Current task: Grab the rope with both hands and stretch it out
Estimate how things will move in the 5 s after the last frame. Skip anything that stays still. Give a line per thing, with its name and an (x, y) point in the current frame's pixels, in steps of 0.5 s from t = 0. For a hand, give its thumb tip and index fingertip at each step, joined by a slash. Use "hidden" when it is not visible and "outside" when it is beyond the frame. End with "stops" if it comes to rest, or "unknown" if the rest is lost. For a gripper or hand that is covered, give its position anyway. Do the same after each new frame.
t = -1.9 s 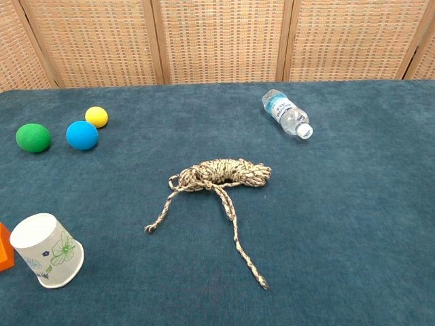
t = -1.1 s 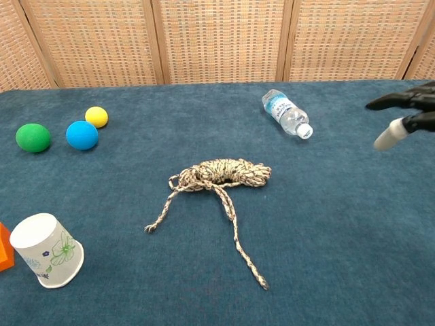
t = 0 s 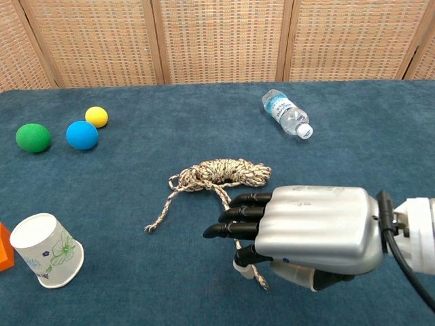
left robot hand: outside outside outside outside outside outside outside outside outside (33, 160)/(60, 108) (75, 170)/(99, 126)
right robot hand: (272, 266)/(249, 276) (258, 280)/(240, 289) (260, 274)/(243, 279) (301, 216)/(281, 219) (301, 214)/(287, 202) (285, 230)/(273, 217) (286, 242)/(276, 228) (287, 241)/(281, 231) (285, 228)/(283, 221) (282, 227)/(280, 221) (280, 229)/(279, 223)

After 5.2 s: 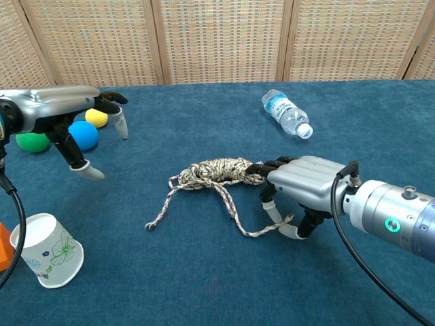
beige braided rope bundle: (218, 181) (218, 181) (218, 181) (218, 181) (218, 181) (218, 181) (218, 181) (219, 181) (219, 180) (214, 178) (211, 177)
left robot hand: (103, 177)/(124, 138) (127, 213)/(147, 179) (133, 227)/(148, 197) (143, 229)/(152, 209) (147, 232)/(154, 215) (149, 233)/(154, 220) (151, 231)/(155, 220) (153, 224)/(155, 218) (141, 201)/(143, 196) (96, 170)/(99, 166) (42, 151)/(46, 147)
right robot hand: (281, 229)/(279, 223) (278, 232)/(277, 225) (279, 234)/(277, 228) (279, 234)/(278, 229) (279, 235)/(277, 229) (278, 235)/(278, 230) (279, 236)/(279, 230) (279, 236)/(278, 230) (282, 231)/(281, 225) (308, 205)/(306, 199) (350, 177)/(348, 171)

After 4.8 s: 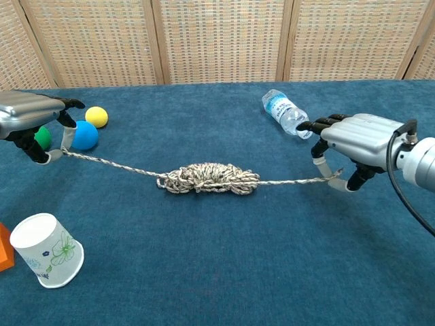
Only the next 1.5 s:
left robot hand: (61, 153)/(64, 149) (15, 149)/(19, 145) (8, 157)/(31, 108) outside
right robot hand: (330, 182)/(329, 177) (379, 168)/(377, 164) (389, 170)/(354, 116) outside

